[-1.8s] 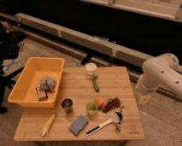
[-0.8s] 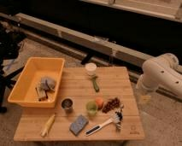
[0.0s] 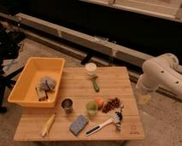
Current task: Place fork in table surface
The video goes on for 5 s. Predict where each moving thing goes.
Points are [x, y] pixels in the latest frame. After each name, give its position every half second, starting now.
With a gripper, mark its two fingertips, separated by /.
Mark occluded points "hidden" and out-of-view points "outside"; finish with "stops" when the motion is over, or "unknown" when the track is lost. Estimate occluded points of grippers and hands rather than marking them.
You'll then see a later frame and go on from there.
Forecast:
robot's right gripper: [139, 102]/[135, 86] [139, 103]/[135, 86] [137, 109]/[128, 94] [138, 113]/[127, 98] [133, 117]/[120, 104] [129, 116]/[117, 104] [128, 115]/[116, 104] [128, 116]/[116, 105] [129, 115]/[117, 105] [135, 114]/[122, 104] [139, 115]/[126, 105]

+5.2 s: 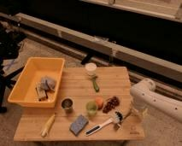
metal fork: [124, 119] [124, 119] [124, 118] [125, 118] [125, 118] [125, 119] [126, 121] [127, 121] [128, 117] [125, 113] [122, 110]
robot's right gripper: [141, 116]/[128, 105] [145, 117]/[131, 106] [142, 119]/[129, 107] [138, 123]/[125, 110] [134, 124]/[121, 111] [131, 122]/[122, 113] [127, 117]/[126, 116] [128, 117]/[127, 116] [129, 113]/[128, 112] [126, 110]/[125, 109] [123, 106]/[122, 105]

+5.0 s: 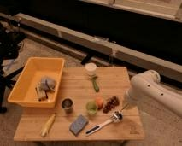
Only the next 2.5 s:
metal fork: [122, 110] [117, 99] [115, 94] [112, 92] [111, 90] [111, 91]
robot's right gripper: [123, 106]/[122, 105] [119, 95]/[118, 94] [116, 90]/[116, 89] [113, 86]/[113, 85] [112, 88]/[111, 86] [116, 92]/[109, 83]

